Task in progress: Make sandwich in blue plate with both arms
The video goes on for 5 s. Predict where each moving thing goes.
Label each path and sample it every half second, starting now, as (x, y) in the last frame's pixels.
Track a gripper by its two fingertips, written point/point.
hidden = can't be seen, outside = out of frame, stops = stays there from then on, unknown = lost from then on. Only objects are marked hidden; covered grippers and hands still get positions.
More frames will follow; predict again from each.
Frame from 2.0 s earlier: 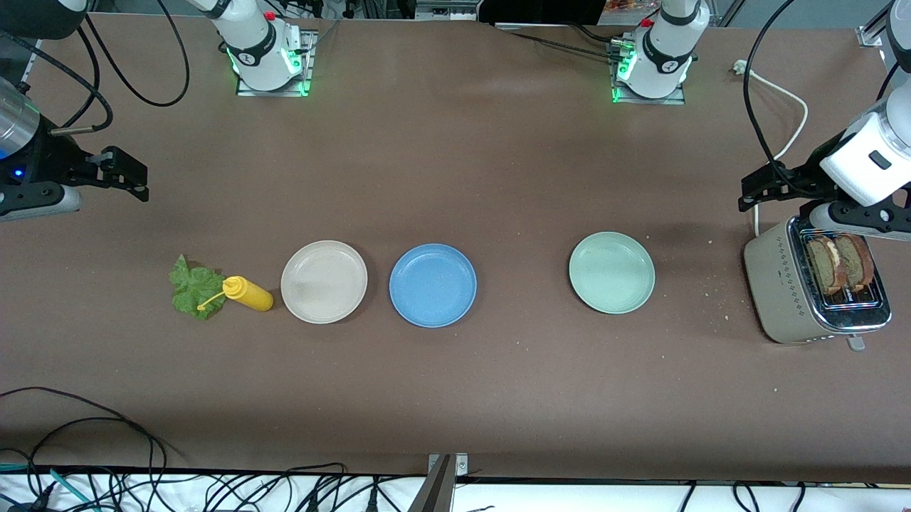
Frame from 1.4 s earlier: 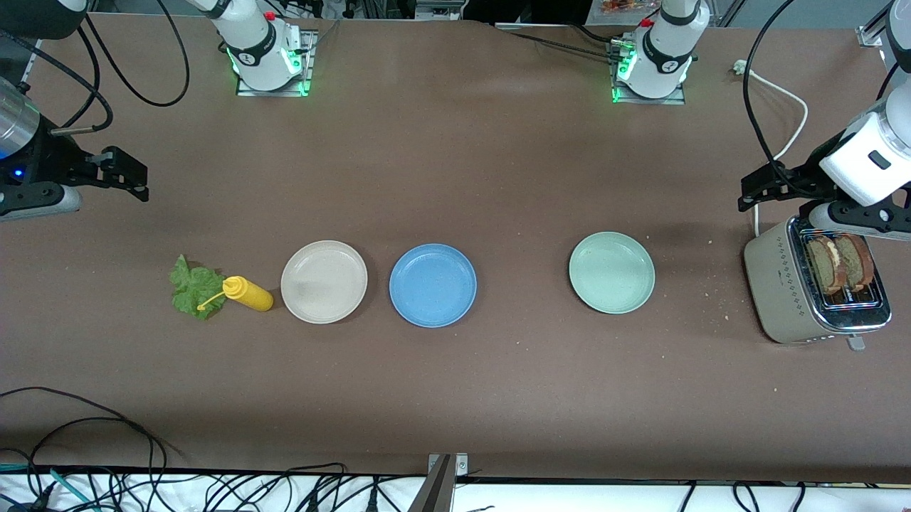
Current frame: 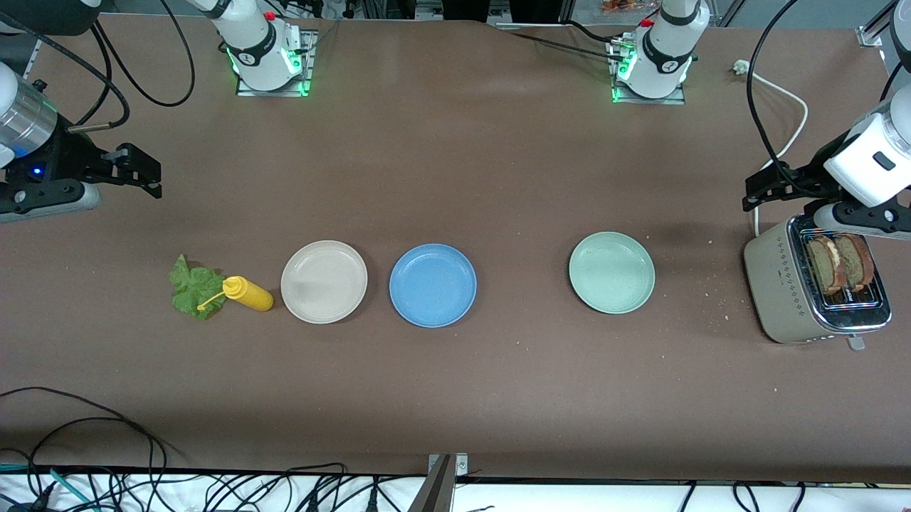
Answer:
robot's left gripper: (746, 205)/(803, 213) (746, 208)/(803, 214) (746, 208)/(804, 213) (743, 209)/(800, 214) (742, 210)/(800, 214) (742, 210)/(800, 214) (742, 209)/(800, 214) (742, 209)/(798, 214) (776, 222)/(834, 221) (786, 238)/(844, 235) (786, 238)/(844, 235)

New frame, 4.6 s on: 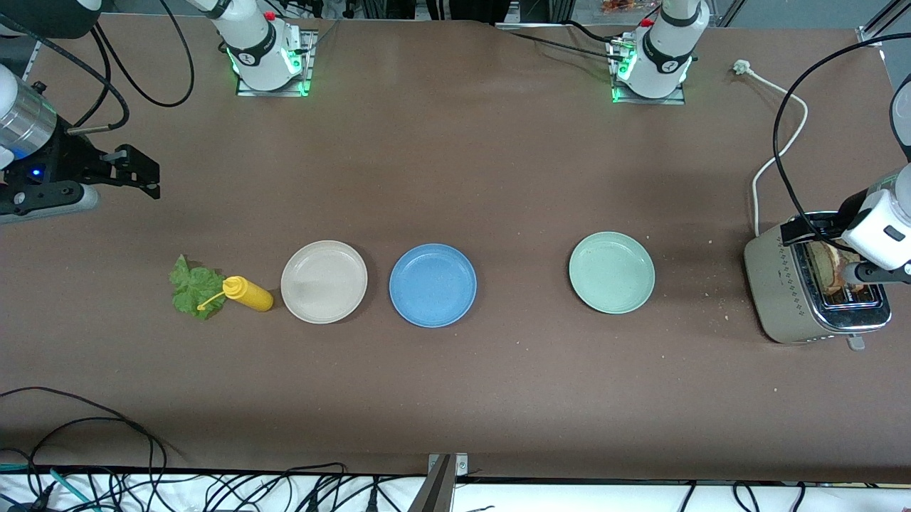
brown bread slice: (820, 267) (820, 267) (820, 267) (820, 267) (820, 267) (820, 267) (820, 267) (820, 267) (820, 267) (820, 267) (845, 261)
robot's left gripper: (786, 238)/(844, 235) (786, 238)/(844, 235) (786, 238)/(844, 235) (786, 240)/(843, 238) (787, 243)/(844, 241) (806, 268)/(857, 269) (808, 267)/(859, 268) (804, 266)/(852, 265) (807, 260)/(830, 259) (820, 260)/(828, 260) (855, 248)/(860, 248)

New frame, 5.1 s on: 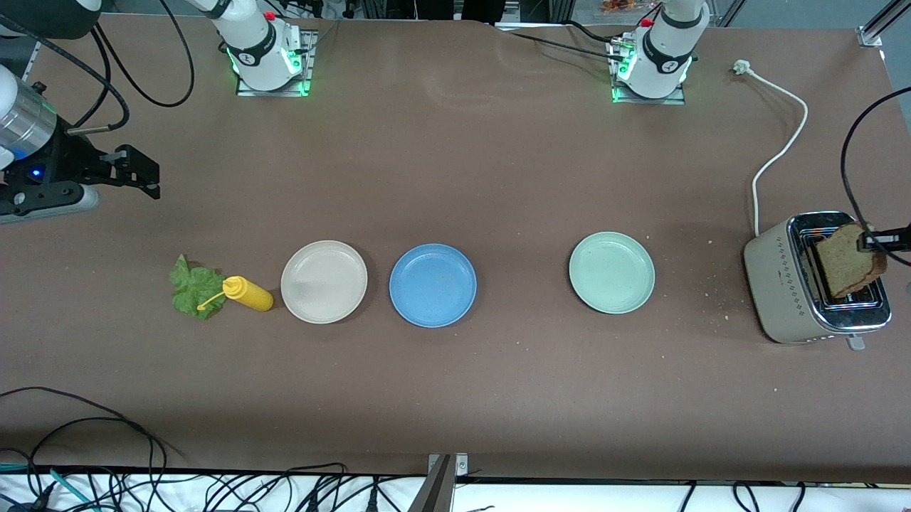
brown bread slice: (848, 260) (729, 257) (609, 255) (489, 252) (426, 272) (419, 284) (417, 286) (414, 283) (416, 284) (424, 288) (427, 289)
robot's left gripper: (860, 245)/(866, 245) (845, 232)/(851, 232) (667, 217)/(671, 217) (494, 237)/(498, 236) (426, 258)/(430, 257) (423, 269)/(426, 268) (420, 271)/(423, 271) (414, 266)/(417, 266) (415, 269)/(421, 268) (407, 273)/(435, 267) (416, 279)/(448, 273)

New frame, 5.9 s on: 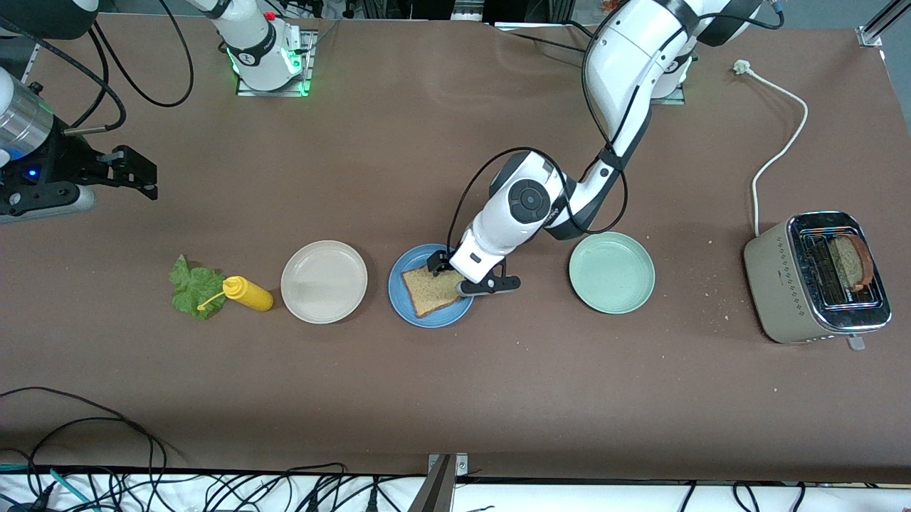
robot's left gripper: (434, 271)/(471, 268) (470, 273)/(509, 265) (568, 261)/(614, 250) (653, 244)/(705, 241) (704, 241)/(758, 240) (710, 241)/(764, 240) (726, 237)/(780, 238) (734, 234)/(788, 237) (736, 234)/(791, 236) stops
robot's right gripper: (89, 204)/(152, 195) (90, 204)/(153, 195) (91, 204)/(154, 195) (91, 204)/(154, 195) (91, 204)/(154, 195) (90, 204)/(153, 195) (89, 204)/(152, 195) (103, 212)/(163, 203) (98, 205)/(157, 193) (99, 200)/(158, 194) (76, 198)/(131, 197)

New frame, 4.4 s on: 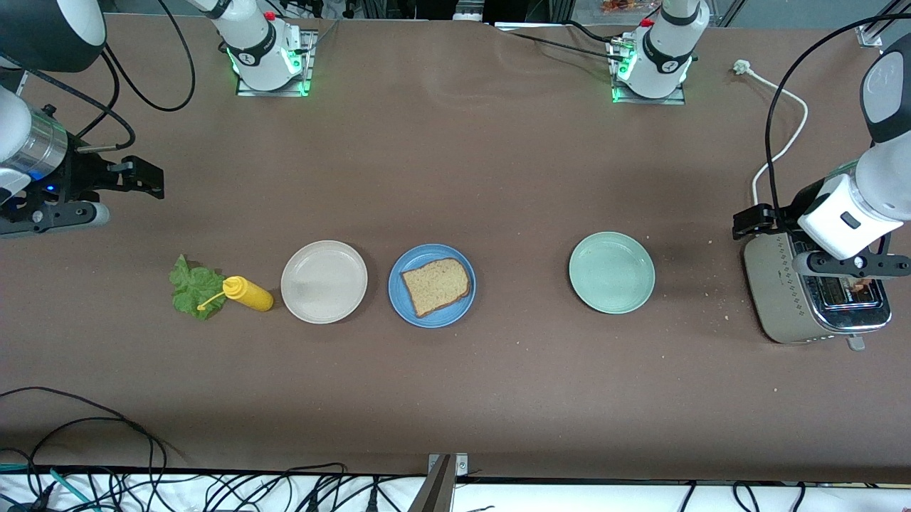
robot's right gripper: (99, 201)/(158, 193) (77, 198)/(133, 197) (80, 176)/(134, 174) (102, 196)/(153, 190) (119, 246)/(167, 239) (133, 280)/(176, 270) (149, 298)/(189, 286) (160, 299)/(197, 286) (164, 299)/(199, 284) (171, 300)/(200, 287) (178, 298)/(182, 296)

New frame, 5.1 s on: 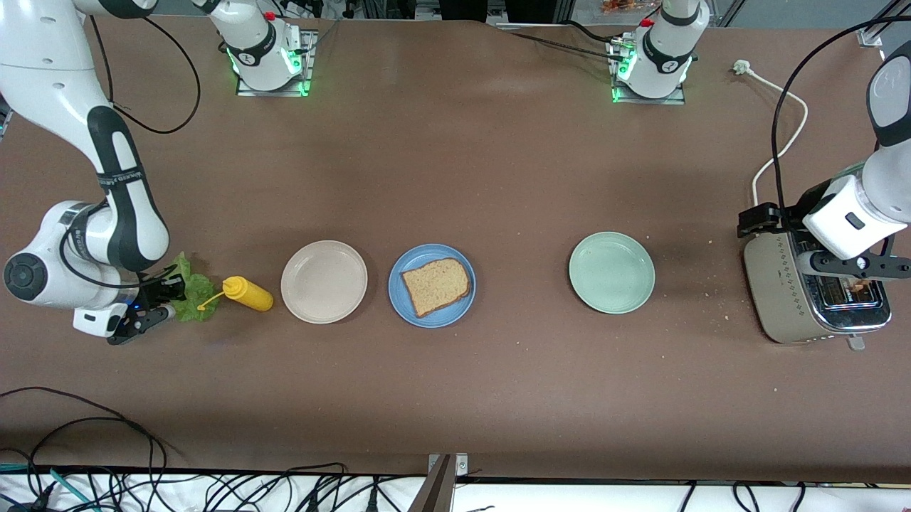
green lettuce leaf: (189, 290) (173, 273) (170, 244) (203, 226) (280, 228) (344, 237) (373, 257) (402, 278) (428, 294) (438, 291) (440, 290)
robot's right gripper: (178, 297)/(180, 296) (164, 282)/(165, 281) (155, 253)/(157, 252) (190, 238)/(192, 236) (266, 238)/(268, 238) (334, 244)/(336, 244) (379, 263)/(381, 263) (409, 290)/(411, 290) (421, 298)/(422, 298) (431, 289)/(434, 290) (406, 289)/(437, 297)

